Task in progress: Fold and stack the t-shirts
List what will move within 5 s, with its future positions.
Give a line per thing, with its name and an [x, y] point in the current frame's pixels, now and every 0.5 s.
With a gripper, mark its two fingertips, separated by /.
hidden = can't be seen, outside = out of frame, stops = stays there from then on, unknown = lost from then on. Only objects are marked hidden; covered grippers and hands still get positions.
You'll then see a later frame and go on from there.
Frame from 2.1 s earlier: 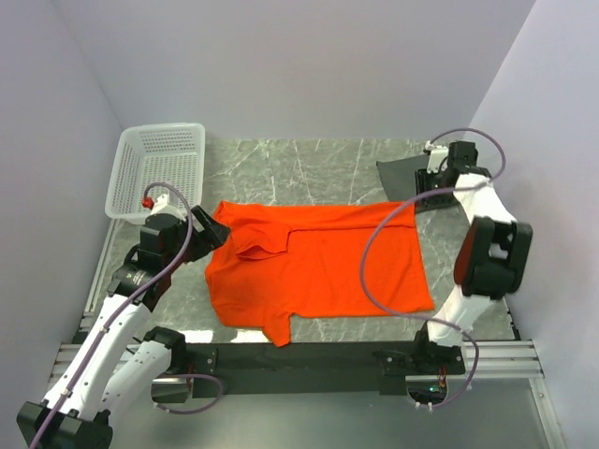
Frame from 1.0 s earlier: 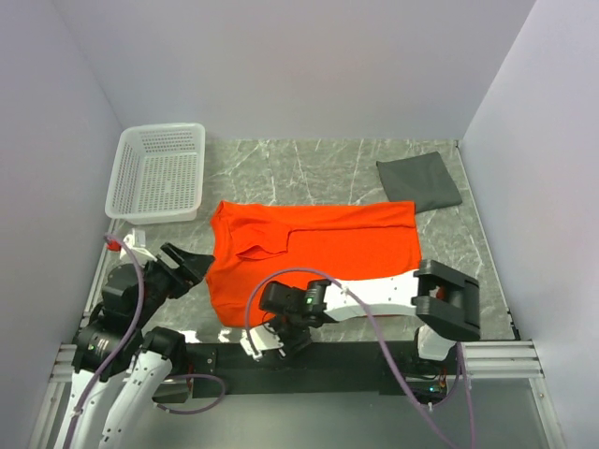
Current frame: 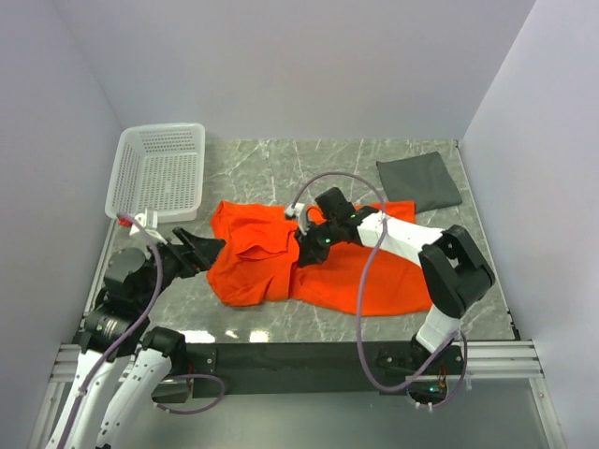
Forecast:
robot's left gripper: [203, 245]/[224, 240] [224, 251]/[242, 245] [266, 292]/[280, 293] [281, 291]/[296, 294] [283, 295]/[296, 300] [286, 296]/[289, 297] [289, 292]/[289, 292] [281, 285]/[281, 285] [279, 282]/[279, 282] [266, 271]/[266, 271] [251, 246]/[251, 246]
robot's right gripper: [299, 264]/[299, 264] [309, 253]/[314, 244] [347, 238]/[351, 227] [364, 232]/[370, 221] [367, 230]/[373, 220] [369, 233]/[374, 223] [401, 278]/[404, 264] [417, 311]/[416, 298] [416, 311]/[416, 309] [412, 286]/[412, 286] [414, 279]/[414, 279]

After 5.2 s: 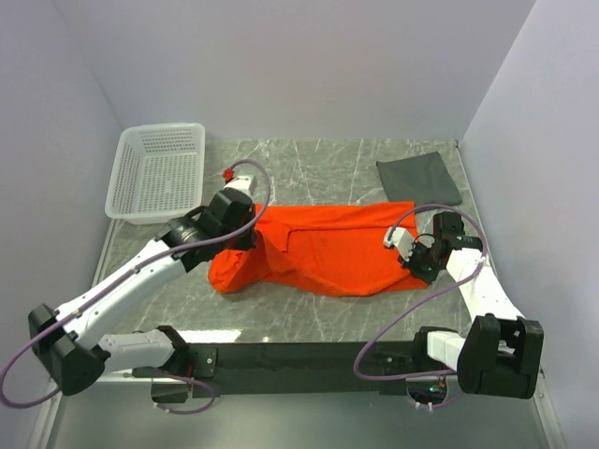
robot's left gripper: [255, 236]/[255, 236] [249, 220]/[249, 220] [255, 212]/[255, 212] [258, 204]/[258, 204] [258, 205]/[258, 205] [264, 196]/[264, 196] [266, 198]/[266, 198] [267, 196]/[267, 196] [267, 195]/[267, 195] [271, 193]/[271, 193] [271, 192]/[271, 192]
robot's right gripper: [413, 276]/[413, 276] [415, 267]/[415, 267] [412, 259]/[412, 259] [411, 249]/[411, 249] [409, 249]/[409, 249] [408, 251]/[408, 251] [407, 247]/[407, 247] [409, 243]/[410, 242] [408, 239]/[410, 237] [404, 233]/[407, 232] [403, 233]/[406, 231]

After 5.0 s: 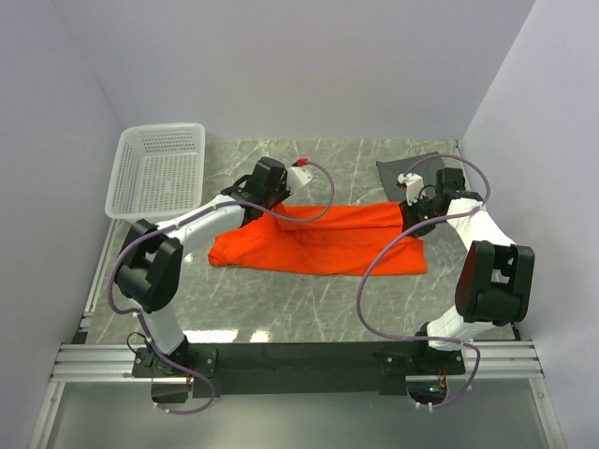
robot's left gripper: [271, 192]/[271, 192] [271, 191]/[271, 191] [270, 191]/[270, 191] [269, 192]/[270, 192] [240, 188]/[264, 198] [209, 247]/[233, 240] [209, 251]/[229, 243] [216, 247]/[223, 245] [219, 237]/[219, 237] stops
robot's right gripper: [403, 233]/[406, 231] [402, 233]/[406, 231] [402, 233]/[406, 231] [402, 234]/[406, 231] [407, 238]/[412, 234] [416, 247]/[422, 244] [415, 248]/[421, 246] [415, 250]/[421, 248] [420, 256]/[425, 254] [415, 259]/[422, 257] [417, 262]/[425, 260]

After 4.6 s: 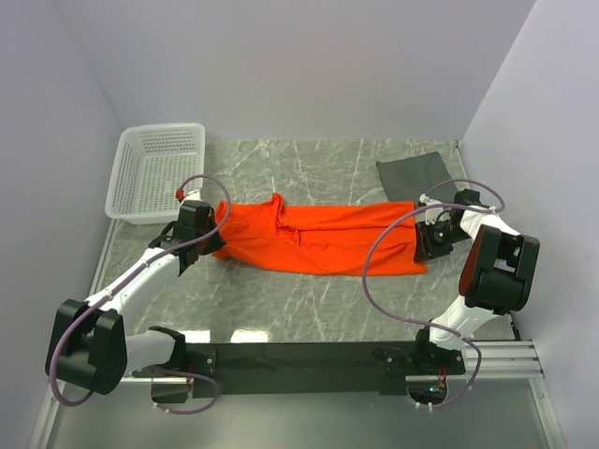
orange t-shirt: [319, 238] [319, 238] [319, 238] [320, 241] [322, 251] [323, 252] [323, 252] [324, 252] [325, 253] [324, 261] [324, 261]
robot's left gripper: [221, 240]/[221, 240] [221, 238]/[221, 238] [219, 239]/[219, 239] [213, 254]/[213, 254] [211, 281]/[228, 264] [217, 272]/[229, 265] [222, 265]/[222, 265] [219, 259]/[219, 259] [216, 268]/[216, 268] [223, 306]/[232, 297] [216, 276]/[230, 264]
robot's right gripper: [415, 260]/[422, 259] [417, 262]/[425, 260] [423, 257]/[423, 257] [430, 269]/[430, 269] [430, 285]/[436, 283] [425, 267]/[432, 266] [423, 269]/[427, 268] [430, 262]/[430, 262] [437, 269]/[437, 269] [438, 282]/[438, 282] [436, 262]/[441, 259]

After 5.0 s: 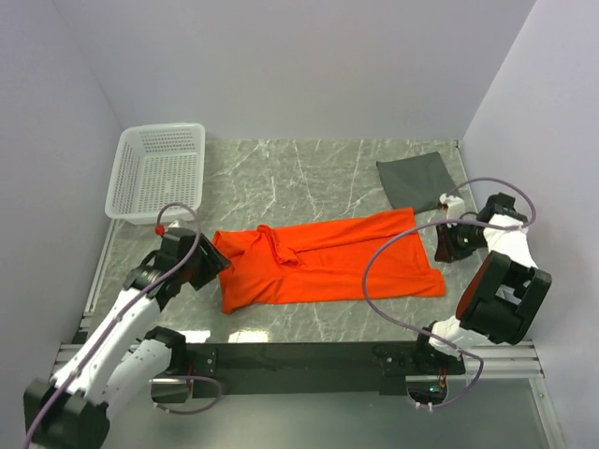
orange t-shirt: [324, 261] [324, 261] [324, 261] [324, 261] [323, 259] [322, 257] [322, 257] [322, 252] [324, 243] stops
robot's left gripper: [215, 274]/[229, 262] [219, 242]/[228, 235] [221, 236]/[226, 233] [224, 230]/[225, 229] [226, 223]/[226, 222] [225, 212]/[225, 212] [226, 211]/[227, 210] [228, 202]/[228, 202] [235, 187]/[235, 187] [229, 183]/[242, 175] [222, 228]/[237, 222]
robot's right gripper: [434, 258]/[440, 256] [410, 219]/[416, 218] [407, 215]/[413, 215] [406, 214]/[412, 213] [406, 209]/[411, 209] [404, 211]/[411, 210] [408, 211]/[408, 211] [420, 210]/[420, 210] [425, 209]/[425, 209] [426, 203]/[435, 202] [413, 245]/[421, 242]

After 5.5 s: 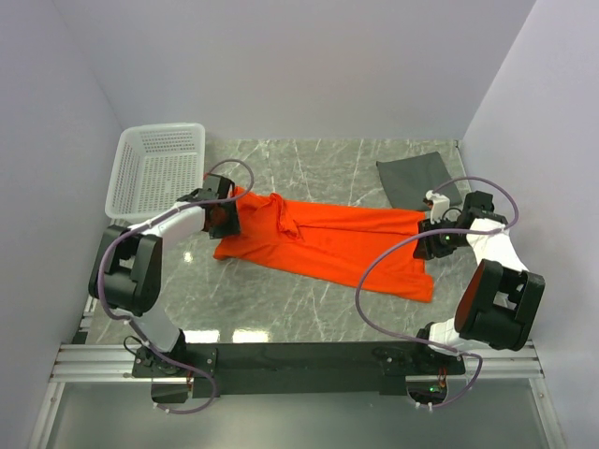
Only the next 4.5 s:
robot's left gripper: [226, 236]/[238, 233] [230, 233]/[230, 233] [227, 261]/[227, 261] [225, 261]/[225, 261] [227, 254]/[227, 254] [226, 253]/[226, 253] [224, 246]/[224, 246] [216, 243]/[216, 243] [221, 250]/[221, 250] [217, 264]/[221, 262]
robot's right gripper: [414, 255]/[423, 253] [416, 255]/[425, 253] [420, 256]/[429, 254] [417, 265]/[426, 261] [414, 279]/[420, 270] [412, 282]/[416, 275] [416, 270]/[416, 270] [418, 262]/[418, 262] stops

